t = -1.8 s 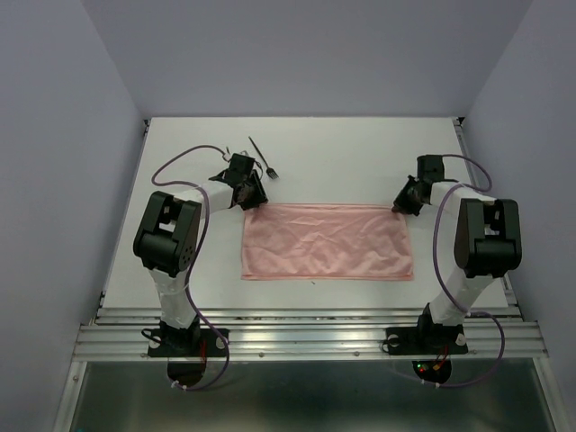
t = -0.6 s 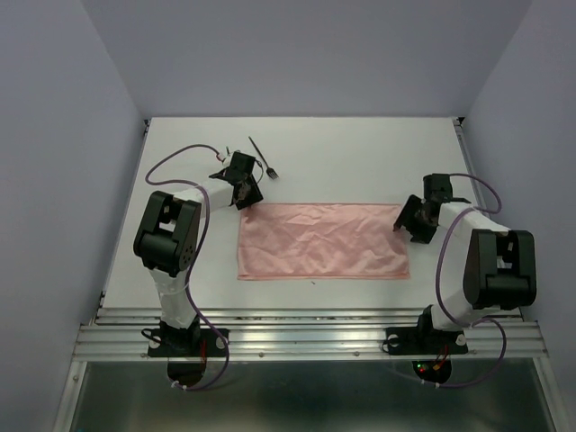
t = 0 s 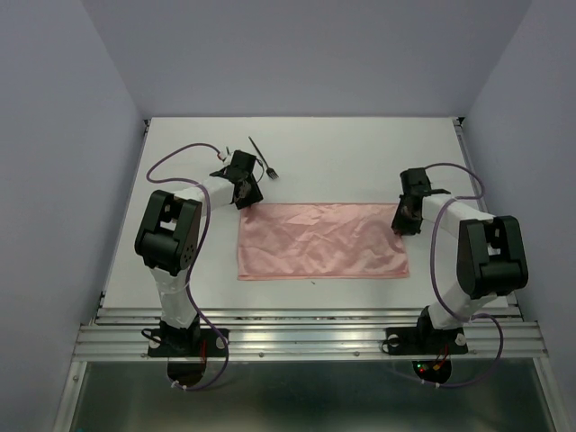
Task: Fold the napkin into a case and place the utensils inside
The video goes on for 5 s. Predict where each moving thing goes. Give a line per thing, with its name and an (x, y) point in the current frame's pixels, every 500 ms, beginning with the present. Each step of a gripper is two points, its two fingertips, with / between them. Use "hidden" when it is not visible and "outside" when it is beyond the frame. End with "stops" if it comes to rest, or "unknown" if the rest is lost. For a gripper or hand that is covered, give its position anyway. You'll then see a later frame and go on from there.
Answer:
pink cloth napkin: (322, 241) (322, 241) (324, 242) (325, 244) (324, 245) (313, 245) (301, 245) (295, 246) (294, 247) (302, 248) (316, 248)
robot's left gripper: (248, 204)/(257, 200) (248, 205)/(257, 201) (240, 206)/(251, 202) (233, 228)/(244, 223) (233, 229)/(244, 224) (243, 228)/(254, 224) (247, 227)/(257, 222) (236, 235)/(247, 231) (235, 239)/(235, 239) (256, 232)/(256, 232) (282, 227)/(282, 227)
robot's right gripper: (395, 231)/(399, 233) (401, 233)/(401, 233) (408, 231)/(408, 231) (408, 231)/(408, 231) (397, 231)/(397, 231) (370, 223)/(370, 223) (323, 226)/(323, 226) (300, 228)/(300, 228) (302, 229)/(302, 229) (314, 227)/(314, 227) (310, 227)/(310, 227)

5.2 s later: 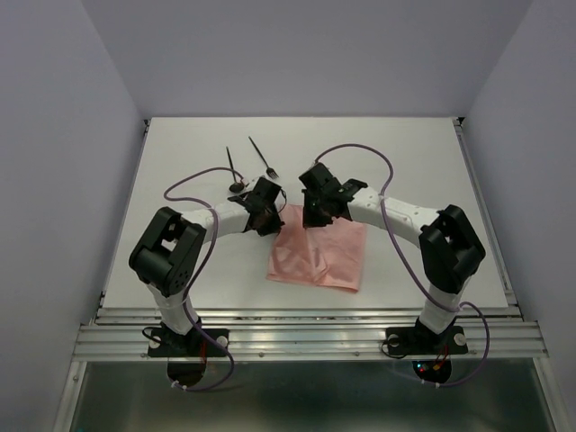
pink cloth napkin: (319, 249) (314, 249) (311, 249) (311, 248) (310, 248) (309, 247) (308, 246) (306, 246) stops
robot's left gripper: (278, 230)/(278, 230) (274, 231)/(274, 231) (276, 229)/(276, 229) (276, 229)/(276, 229) (275, 230)/(275, 230) (273, 229)/(273, 229) (263, 232)/(263, 232) (247, 235)/(247, 235) (247, 236)/(247, 236) (244, 236)/(244, 236) (248, 229)/(248, 229)
robot's right gripper: (305, 224)/(305, 224) (290, 224)/(290, 224) (281, 225)/(281, 225) (276, 226)/(276, 226) (273, 226)/(273, 226) (271, 226)/(271, 226) (272, 222)/(285, 223) (311, 231)/(312, 231) (298, 253)/(298, 253) (272, 256)/(273, 256) (311, 224)/(311, 224)

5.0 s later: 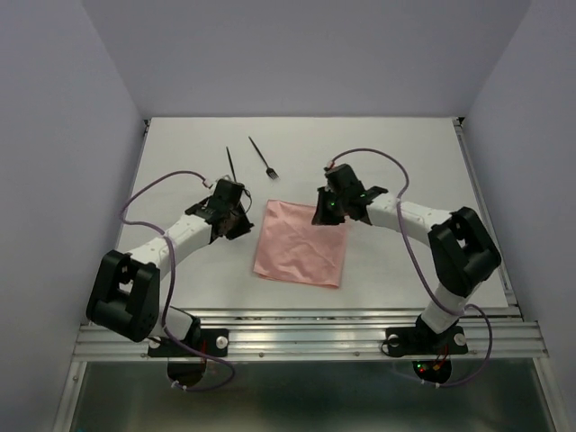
robot's left gripper: (248, 229)/(248, 229) (280, 202)/(280, 202) (274, 203)/(274, 203) (262, 215)/(262, 215) (260, 217)/(260, 217) (260, 214)/(260, 214) (299, 202)/(299, 202) (303, 212)/(303, 212) stops
robot's right gripper: (311, 224)/(311, 224) (342, 218)/(342, 218) (342, 213)/(342, 213) (339, 214)/(339, 214) (332, 252)/(332, 252) (332, 252)/(332, 252) (325, 222)/(325, 222) (323, 230)/(323, 230) (327, 254)/(327, 254) (331, 271)/(331, 271) (337, 278)/(337, 278)

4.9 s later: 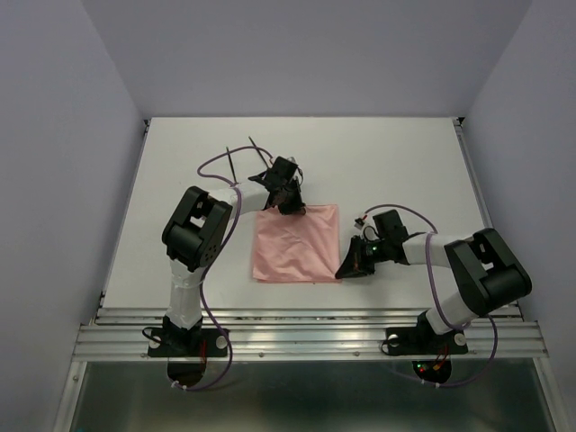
pink cloth napkin: (296, 244) (299, 245) (299, 245) (305, 238) (313, 230) (315, 229) (315, 229) (315, 229) (315, 229) (313, 226) (312, 224)
robot's left gripper: (303, 212)/(303, 212) (300, 212)/(300, 212) (288, 198)/(288, 198) (256, 225)/(256, 225) (237, 222)/(237, 222) (227, 221)/(227, 221) stops
robot's right gripper: (335, 277)/(335, 277) (339, 249)/(339, 249) (328, 222)/(328, 222) (329, 212)/(329, 212) (341, 203)/(341, 203) (282, 240)/(292, 234) (275, 257)/(286, 248) (278, 260)/(281, 257) (281, 256)/(281, 256) (295, 232)/(295, 232) (322, 210)/(322, 210)

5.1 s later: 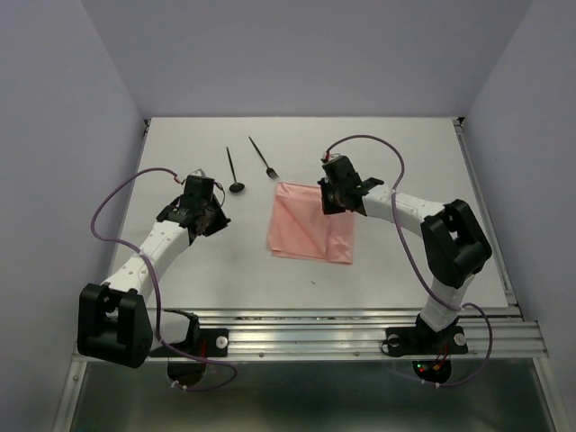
robot's left gripper: (225, 224)/(225, 224) (226, 225)/(226, 225) (227, 225)/(227, 225) (228, 224)/(228, 224) (228, 224)/(228, 224) (228, 224)/(228, 224) (244, 216)/(244, 216) (285, 198)/(285, 198) (296, 192)/(296, 192) (297, 193)/(297, 193) (295, 188)/(295, 188)
robot's right gripper: (325, 208)/(325, 208) (340, 202)/(340, 202) (337, 200)/(337, 200) (334, 197)/(334, 197) (338, 195)/(338, 195) (338, 195)/(342, 194) (340, 191)/(347, 190) (342, 198)/(342, 198) (336, 231)/(336, 231) (332, 233)/(332, 233) (336, 245)/(336, 245)

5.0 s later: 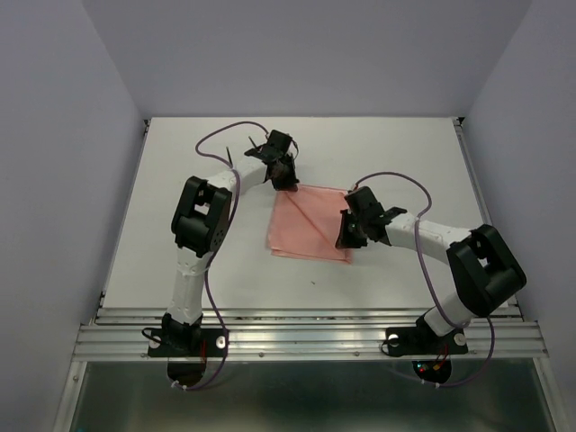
robot's left gripper: (295, 188)/(295, 188) (288, 187)/(288, 187) (286, 189)/(286, 189) (285, 189)/(285, 189) (285, 189)/(285, 189) (286, 174)/(286, 174) (290, 191)/(290, 191) (298, 196)/(298, 196) (298, 200)/(298, 200) stops
robot's right gripper: (336, 245)/(336, 245) (340, 246)/(340, 246) (340, 246)/(340, 246) (342, 243)/(342, 243) (343, 254)/(343, 254) (340, 220)/(340, 220) (346, 195)/(347, 195) (348, 198)/(349, 198) (329, 207)/(330, 207) (314, 218)/(314, 218) (313, 220)/(314, 220)

